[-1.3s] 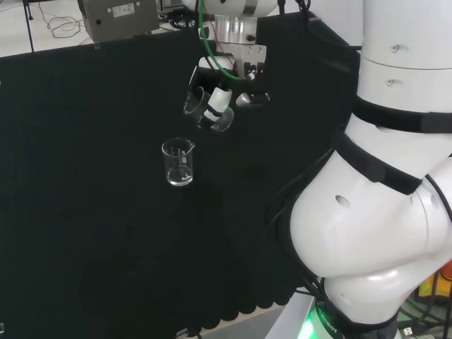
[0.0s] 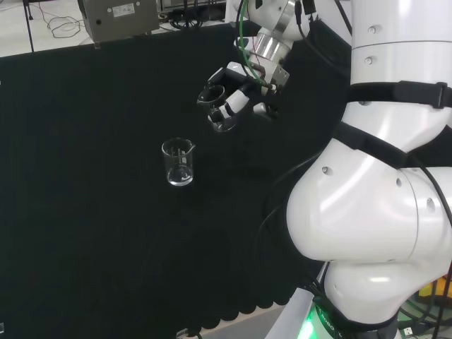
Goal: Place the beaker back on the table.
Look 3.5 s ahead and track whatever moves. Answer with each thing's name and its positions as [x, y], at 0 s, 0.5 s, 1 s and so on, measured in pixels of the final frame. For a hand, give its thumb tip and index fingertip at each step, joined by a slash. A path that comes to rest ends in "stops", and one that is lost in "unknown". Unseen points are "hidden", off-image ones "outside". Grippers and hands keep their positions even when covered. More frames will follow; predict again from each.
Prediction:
clear glass beaker: [217, 109] [214, 113] [215, 116] [216, 118] stops
robot hand: [210, 119]/[204, 93] [207, 122]/[201, 97] [207, 125]/[202, 100] [209, 128]/[203, 103] [210, 130]/[204, 104] [214, 130]/[204, 102] [216, 125]/[202, 92] [219, 111]/[205, 73]

